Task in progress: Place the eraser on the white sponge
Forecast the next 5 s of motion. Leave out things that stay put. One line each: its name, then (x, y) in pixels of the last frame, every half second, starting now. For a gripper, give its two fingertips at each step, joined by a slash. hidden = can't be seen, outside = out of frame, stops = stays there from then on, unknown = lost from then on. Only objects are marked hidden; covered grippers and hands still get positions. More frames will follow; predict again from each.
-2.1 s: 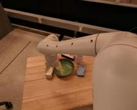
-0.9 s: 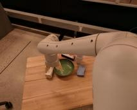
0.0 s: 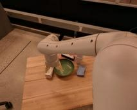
robot's right gripper: (48, 72)/(61, 71) (48, 68)/(61, 63) (51, 62)/(61, 53) (52, 60)/(60, 49) (51, 54)/(57, 44) (61, 49)/(66, 38) (61, 50)/(65, 39) (61, 47)/(64, 36) (66, 47)/(70, 38) (66, 49)/(69, 41) (65, 55)/(69, 48)

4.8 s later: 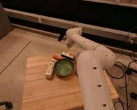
black and white eraser: (68, 56) (68, 56) (68, 56) (68, 56) (68, 56) (68, 56) (68, 54) (66, 51) (63, 47) (64, 45) (65, 48)
robot's right gripper: (65, 52)/(68, 45) (66, 57)/(69, 50) (67, 57)/(71, 50) (67, 56)/(70, 49) (65, 58)/(68, 51) (66, 59)/(68, 55) (67, 55)/(67, 55) (65, 52)/(65, 51) (62, 48)/(62, 48) (63, 46)/(63, 45) (65, 48)/(65, 47)

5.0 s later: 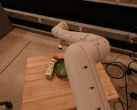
black and white eraser: (65, 48) (74, 53) (75, 54) (75, 56) (77, 61) (80, 65) (77, 66) (79, 68) (84, 70) (81, 68) (82, 69)
robot's right gripper: (65, 48)/(65, 47) (72, 53)/(73, 53) (75, 56)/(75, 55) (74, 56)/(75, 55) (75, 61)/(75, 60) (78, 64)/(79, 63) (76, 65)/(76, 65) (77, 67)/(77, 67) (82, 69)/(82, 68) (80, 67)/(81, 66) (77, 72)/(82, 65)

